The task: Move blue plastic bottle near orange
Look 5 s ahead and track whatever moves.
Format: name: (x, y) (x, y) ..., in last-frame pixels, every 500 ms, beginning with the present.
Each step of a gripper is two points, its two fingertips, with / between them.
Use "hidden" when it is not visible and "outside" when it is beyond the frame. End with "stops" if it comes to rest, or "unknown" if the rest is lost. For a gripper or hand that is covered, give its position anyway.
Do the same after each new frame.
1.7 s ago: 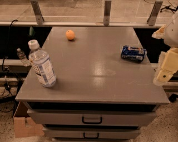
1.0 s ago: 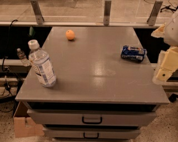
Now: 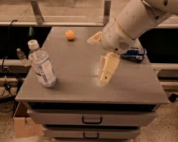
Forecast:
clear plastic bottle with blue label: (43, 65) (43, 65) (43, 65) (43, 65) (43, 65) (43, 65) (43, 65) (43, 65) (50, 61) (57, 53) (63, 46)
robot gripper with yellow fingers: (100, 84)/(88, 41) (100, 84)/(86, 42) (87, 86)/(74, 43) (67, 89)/(57, 46) (55, 86)/(48, 44) (49, 85)/(46, 46) (40, 79)/(43, 50) (35, 72)/(40, 55) (42, 66)/(46, 52) (49, 58)/(54, 45) (55, 51)/(60, 37)

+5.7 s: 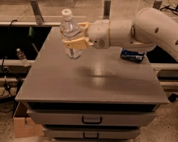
clear plastic bottle with blue label: (71, 35) (83, 24) (89, 17) (90, 13) (88, 16) (86, 19) (83, 21) (82, 22) (81, 24) (81, 24) (80, 25)
robot gripper with yellow fingers: (63, 42)/(69, 27) (75, 29)/(81, 16) (81, 20)/(87, 9) (83, 15)/(88, 6) (81, 17)/(86, 9) (79, 20)/(84, 12) (77, 22)/(82, 15) (76, 24)/(81, 17) (75, 25)/(80, 18) (73, 28)/(79, 18) (71, 31)/(78, 19)

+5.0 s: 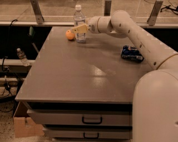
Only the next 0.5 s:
robot gripper with yellow fingers: (71, 31)/(78, 19) (77, 30)/(87, 16)

